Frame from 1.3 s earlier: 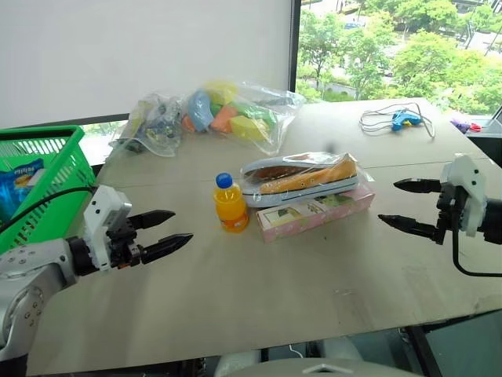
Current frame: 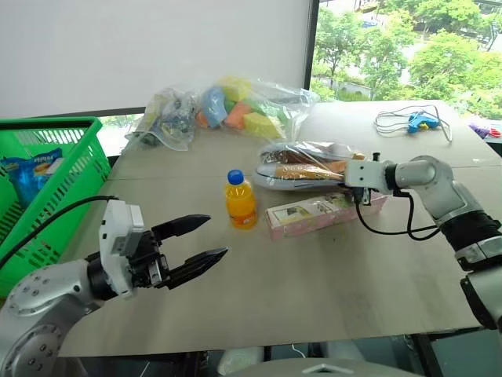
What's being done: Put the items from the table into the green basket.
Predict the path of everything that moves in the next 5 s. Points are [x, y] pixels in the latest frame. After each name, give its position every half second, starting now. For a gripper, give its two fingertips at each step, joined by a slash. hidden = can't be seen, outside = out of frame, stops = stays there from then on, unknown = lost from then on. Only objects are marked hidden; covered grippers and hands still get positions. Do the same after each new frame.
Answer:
bagged tan shoes: [309, 167] [420, 162] [434, 181] [425, 200] [428, 200] [430, 200] [429, 202] [430, 202] [430, 203] [430, 203] [424, 200]
orange juice bottle: [240, 201] [240, 203] [229, 205] [225, 206] [227, 205] [234, 204] [233, 204] [243, 192] [251, 185] [252, 185] [249, 170]
long pink box: [325, 212] [326, 211] [315, 210] [309, 209] [312, 209] [312, 209] [312, 210] [314, 210] [315, 210] [315, 210] [310, 208]
left gripper: [211, 218]/[228, 249] [235, 201]/[250, 234] [216, 205]/[231, 232] [184, 215]/[202, 235] [203, 208]/[221, 228] [221, 199]/[237, 217] [222, 197]/[238, 213] [173, 163]/[192, 172] [183, 154]/[202, 164] [253, 180]/[267, 197] [248, 174]/[264, 186]
right gripper: [336, 172]/[335, 185] outside outside [391, 170]/[370, 206] [359, 184]/[349, 227] [346, 183]/[342, 228] [342, 179]/[339, 223] [318, 170]/[315, 215] [308, 164]/[304, 209] [315, 167]/[308, 210] [322, 171]/[315, 214]

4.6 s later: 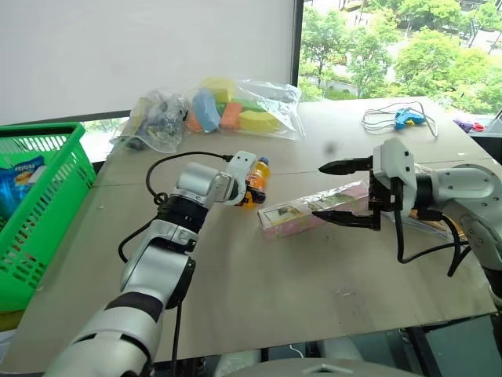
bagged tan shoes: [430, 203] [428, 201] [444, 210] [454, 217] [451, 217] [435, 210] [418, 199] [419, 194] [446, 213] [458, 220] [460, 221]
orange juice bottle: [253, 185] [203, 151] [18, 87] [17, 155] [9, 200] [2, 224] hidden hidden [20, 209] [24, 205] hidden
long pink box: [316, 210] [312, 208] [323, 211] [332, 214] [331, 214] [316, 210] [303, 210] [223, 141] hidden hidden [20, 191]
left gripper: [253, 180]/[266, 196] [205, 157]/[222, 166] [31, 100]/[53, 103] [51, 158]/[76, 169] [187, 156]/[208, 176] [277, 183]/[294, 205] [292, 195]/[305, 216] [213, 140]/[231, 154] outside outside outside
right gripper: [318, 169]/[311, 213] [309, 158]/[302, 202] [254, 102]/[244, 154] [255, 104]/[244, 154] [310, 141]/[298, 180] [356, 170]/[341, 203] [381, 191]/[364, 222] [347, 178]/[331, 210] [303, 150]/[293, 186] [286, 141]/[279, 183] [290, 143]/[282, 182]

